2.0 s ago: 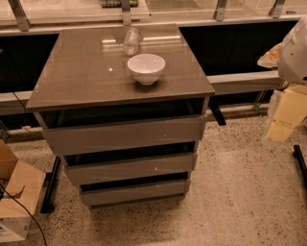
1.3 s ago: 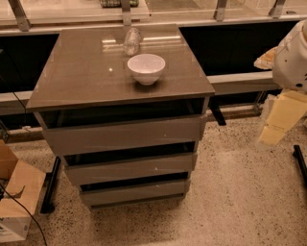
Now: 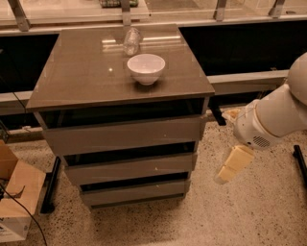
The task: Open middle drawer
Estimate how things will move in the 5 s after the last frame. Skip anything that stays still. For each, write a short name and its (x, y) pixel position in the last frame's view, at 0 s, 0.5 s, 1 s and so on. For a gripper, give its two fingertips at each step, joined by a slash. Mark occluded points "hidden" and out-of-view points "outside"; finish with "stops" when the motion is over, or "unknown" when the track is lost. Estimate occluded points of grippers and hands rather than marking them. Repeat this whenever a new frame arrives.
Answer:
robot gripper: (219, 182)/(223, 115) (211, 185)/(214, 119) (203, 191)/(206, 128) (195, 198)/(198, 140) (187, 205)/(191, 152) (184, 205)/(189, 153) (176, 207)/(185, 156) (169, 202)/(179, 154) (162, 194)/(173, 150) (162, 188)/(172, 150) (161, 182)/(170, 151)

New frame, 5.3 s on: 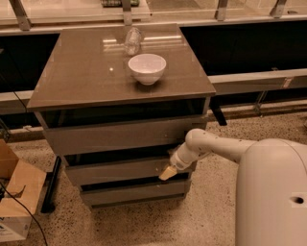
gray wooden drawer: (131, 167) (131, 171) (131, 172) (131, 172) (131, 172) (131, 172) (131, 172) (131, 173) (132, 176) (132, 178) (132, 179)
robot gripper: (161, 178)/(169, 151) (162, 174)/(168, 157) (162, 172)/(167, 160) (162, 172)/(167, 160) (161, 172)/(166, 160) (163, 184)/(170, 154) (164, 184)/(171, 156) (165, 180)/(170, 162) (167, 183)/(172, 165) (168, 188)/(173, 168) (168, 194)/(174, 168)

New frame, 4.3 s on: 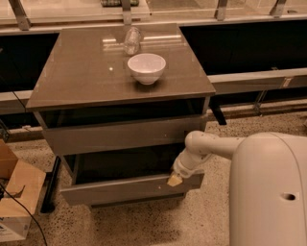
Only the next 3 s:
gray wooden drawer: (132, 177) (132, 178) (132, 179) (132, 179) (132, 182) (133, 187) (133, 190)
robot gripper: (167, 185)/(172, 168) (168, 192)/(173, 168) (170, 201)/(174, 165) (176, 210)/(178, 171) (178, 212)/(178, 180) (179, 219)/(178, 191) (184, 241)/(183, 200)

